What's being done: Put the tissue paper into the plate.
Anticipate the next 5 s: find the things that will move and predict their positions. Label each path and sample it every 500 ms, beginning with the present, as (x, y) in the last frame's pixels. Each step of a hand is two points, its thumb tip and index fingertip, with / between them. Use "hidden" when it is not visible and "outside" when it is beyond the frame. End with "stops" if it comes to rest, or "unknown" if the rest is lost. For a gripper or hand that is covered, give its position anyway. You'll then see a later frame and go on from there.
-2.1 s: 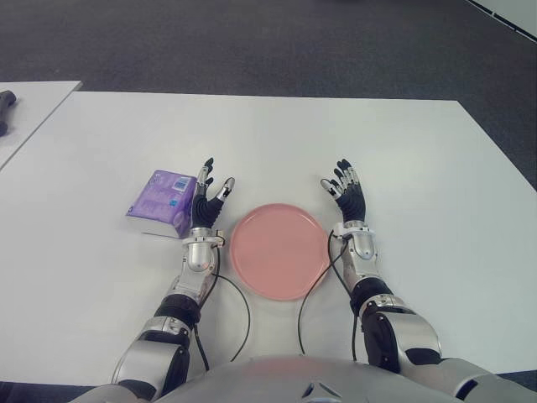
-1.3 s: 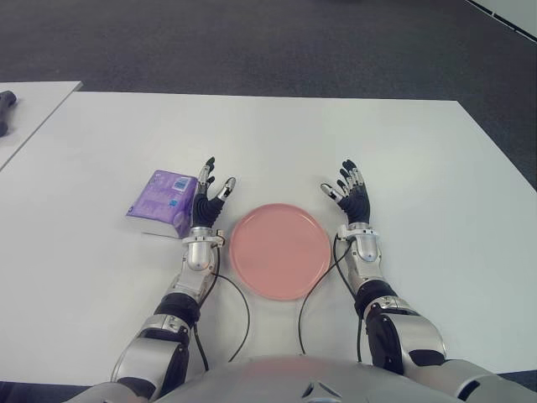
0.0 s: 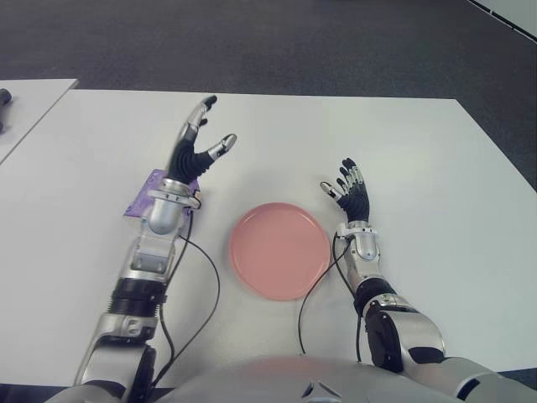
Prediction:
left robot hand: (234, 137)/(215, 98) (241, 131)/(217, 71) (218, 129)/(183, 57) (179, 135)/(135, 73) (166, 170)/(123, 131) (171, 188)/(134, 153) (175, 190)/(139, 155) (180, 180)/(140, 143) (189, 177)/(146, 139) (197, 182)/(157, 145) (206, 188)/(171, 153)

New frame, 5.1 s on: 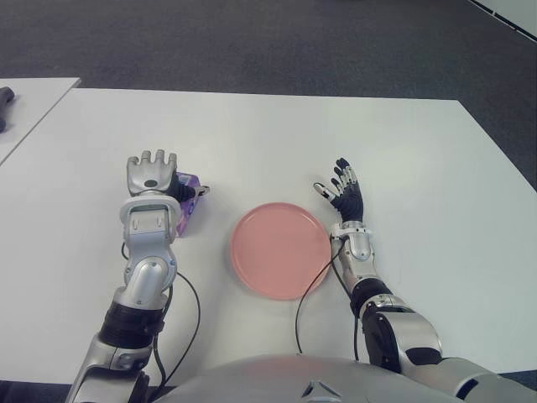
left robot hand: (208, 189)/(174, 155) (212, 195)/(180, 161) (208, 195)/(176, 160) (204, 195)/(171, 158) (200, 195)/(166, 157) (191, 203)/(157, 167) (190, 208)/(156, 170) (193, 208)/(160, 170) (198, 208)/(164, 172) (204, 209)/(173, 175) (204, 208)/(174, 175)

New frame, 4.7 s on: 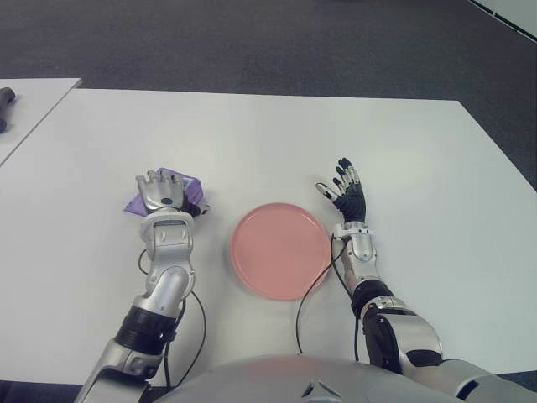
purple tissue pack: (164, 201) (159, 197) (158, 195) (158, 195) (158, 195) (159, 190) (160, 186) (160, 184) (160, 183) (187, 170) (231, 148)
left robot hand: (207, 209)/(177, 176) (202, 207)/(172, 175) (201, 204)/(170, 174) (204, 202)/(170, 174) (203, 202)/(171, 174) (196, 195)/(170, 167) (191, 189)/(168, 162) (191, 186)/(168, 160) (191, 185)/(168, 159) (215, 174)/(195, 143) (257, 157)/(241, 116)
right robot hand: (317, 185)/(344, 160) (317, 185)/(344, 160) (319, 186)/(346, 160) (322, 186)/(348, 160) (324, 186)/(350, 161) (326, 186)/(352, 161) (328, 186)/(354, 161) stops

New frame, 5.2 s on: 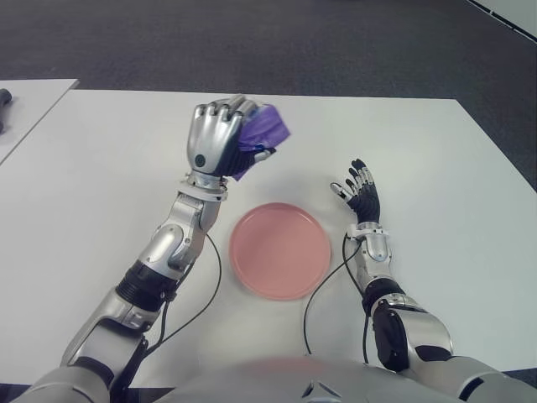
purple tissue pack: (248, 139) (275, 149) (293, 180) (295, 213) (287, 231) (283, 238) (281, 238) (280, 237) stops
left robot hand: (274, 150)/(259, 105) (298, 165)/(291, 117) (311, 198)/(317, 153) (307, 235)/(323, 194) (295, 252)/(316, 213) (291, 261)/(312, 222) (293, 264)/(310, 223) (295, 266)/(309, 225) (301, 266)/(310, 220) (302, 264)/(321, 208) (300, 262)/(319, 207)

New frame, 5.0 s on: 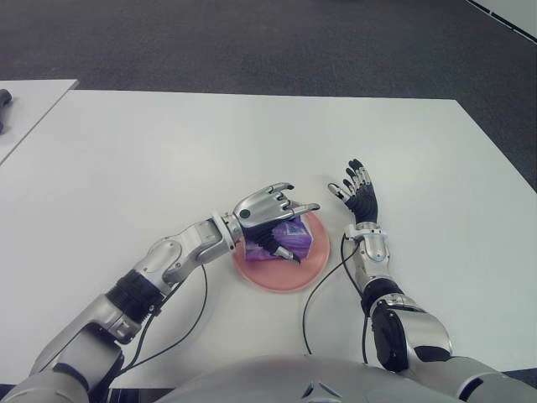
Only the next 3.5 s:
left robot hand: (300, 262)/(319, 207) (274, 197)/(280, 134) (249, 131)/(240, 62) (203, 94)/(197, 42) (186, 91)/(176, 58) (206, 132)/(189, 110) (229, 169)/(210, 151) (237, 186)/(222, 170)

